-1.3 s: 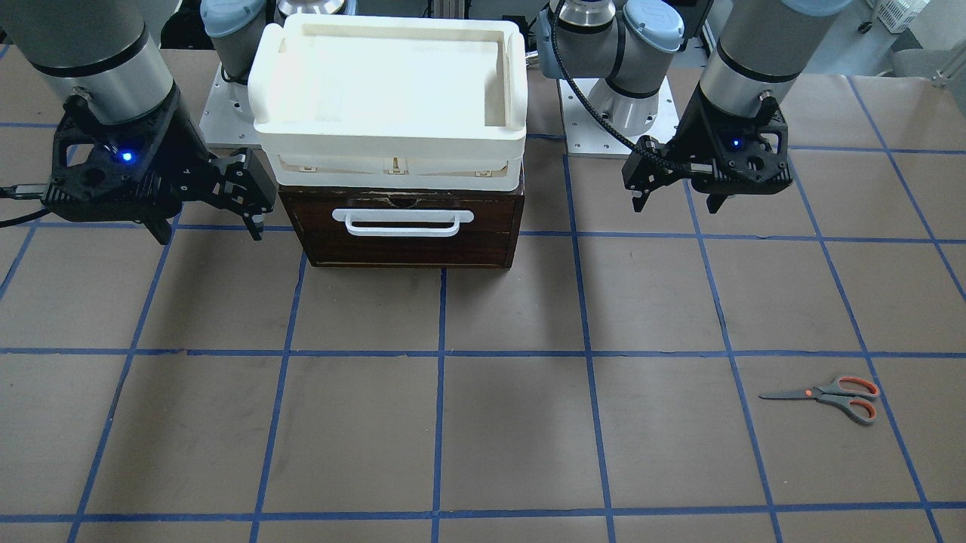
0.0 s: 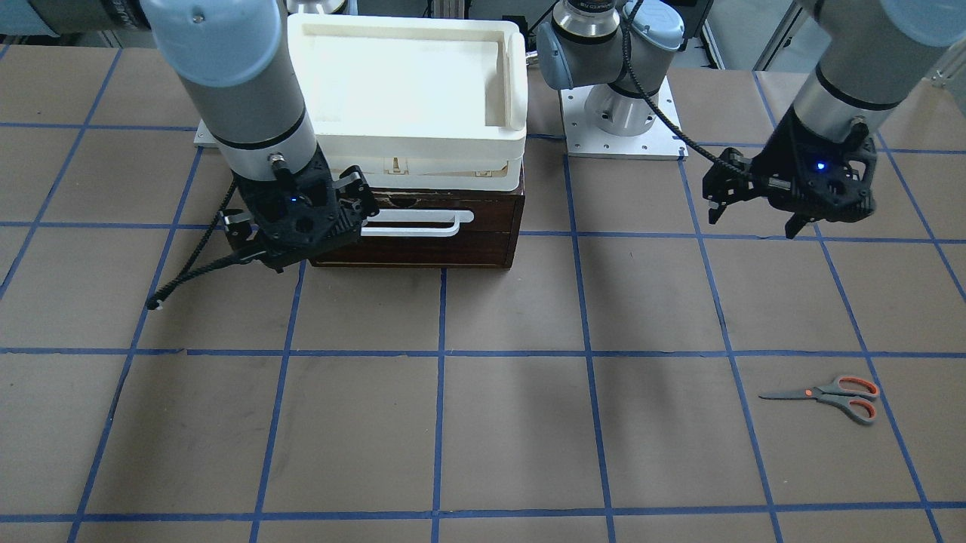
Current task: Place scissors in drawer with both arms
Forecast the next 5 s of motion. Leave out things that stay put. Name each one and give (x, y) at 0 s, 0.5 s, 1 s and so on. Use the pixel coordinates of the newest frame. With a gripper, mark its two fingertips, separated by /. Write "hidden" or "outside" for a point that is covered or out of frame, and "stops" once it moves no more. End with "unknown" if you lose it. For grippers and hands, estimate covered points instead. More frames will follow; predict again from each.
scissors with orange-grey handles: (832, 398) (832, 398) (832, 398) (832, 398) (832, 398) (832, 398) (832, 398) (832, 398) (832, 398) (831, 389) (830, 375)
robot's left gripper: (779, 235)/(709, 222) (824, 290)/(758, 260) (847, 347)/(792, 304) (854, 380)/(814, 330) (841, 407)/(813, 355) (831, 423)/(811, 370) (830, 422)/(814, 372) (833, 417)/(816, 370) (829, 416)/(814, 373) (825, 407)/(817, 385) (825, 407)/(818, 388)
robot's right gripper: (354, 239)/(281, 264) (399, 232)/(346, 276) (396, 241)/(359, 294) (389, 242)/(364, 300) (385, 231)/(368, 290) (386, 237)/(380, 297) (395, 236)/(393, 295) (399, 226)/(398, 285) (396, 214)/(395, 272) stops

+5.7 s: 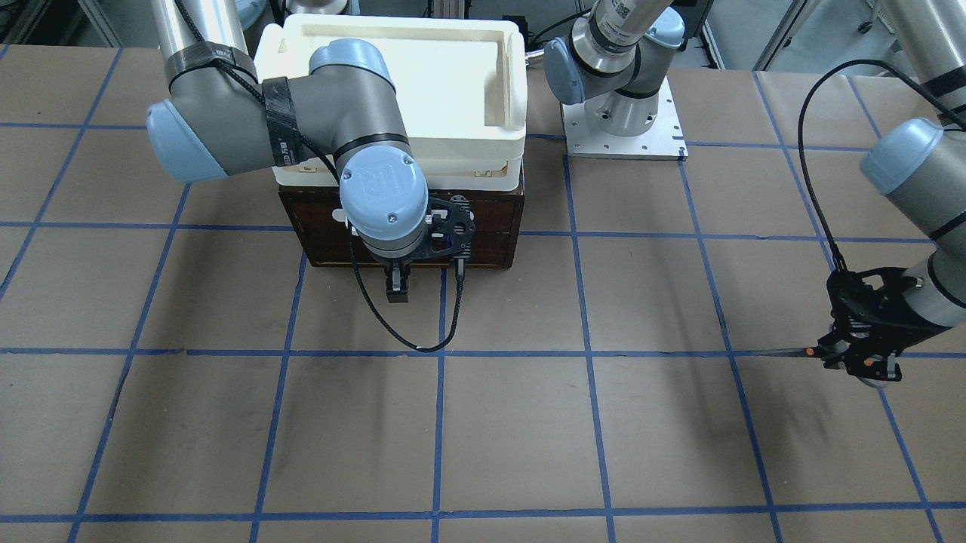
scissors with orange-grey handles: (829, 356) (827, 349) (825, 342) (824, 341) (823, 342) (821, 344) (816, 345) (810, 346) (805, 347) (721, 331) (631, 313)
wooden drawer with white handle: (405, 216) (405, 217) (406, 218) (406, 226) (404, 240) (401, 256) (401, 260) stops
robot's left gripper: (825, 368)/(820, 348) (819, 354)/(814, 333) (818, 351)/(814, 331) (818, 351)/(813, 331) (816, 352)/(812, 332) (814, 354)/(809, 334) (813, 356)/(809, 336) (811, 356)/(807, 336) (799, 358)/(795, 338) (753, 353)/(752, 332) (657, 339)/(658, 318)
robot's right gripper: (399, 224)/(399, 281) (400, 228)/(400, 284) (403, 241)/(404, 297) (407, 262)/(409, 318) (402, 286)/(403, 342) (397, 319)/(398, 379) (393, 337)/(392, 399) (394, 344)/(394, 406) (395, 342)/(393, 404) (373, 317)/(366, 384) (311, 266)/(289, 335)

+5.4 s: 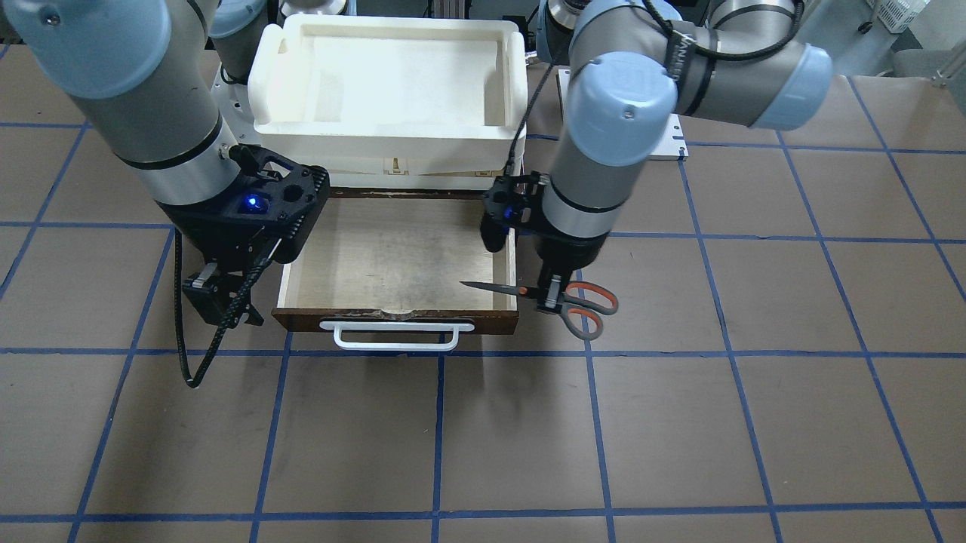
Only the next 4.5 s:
scissors with orange-grey handles: (554, 299) (518, 284) (483, 270) (447, 256) (445, 268) stops
robot's left gripper: (544, 308)/(547, 288) (468, 277)/(474, 259) (439, 263)/(445, 245) (433, 260)/(440, 242) (434, 266)/(440, 247) (431, 269)/(435, 231) (462, 266)/(430, 216) (540, 261)/(475, 227) (666, 251)/(591, 236) (736, 243)/(663, 240)
robot's right gripper: (292, 253)/(258, 320) (274, 248)/(224, 312) (258, 251)/(191, 306) (258, 256)/(180, 301) (263, 261)/(180, 296) (247, 264)/(159, 285) (249, 261)/(160, 272) (258, 253)/(170, 260) (265, 252)/(179, 257) (265, 243)/(180, 247)

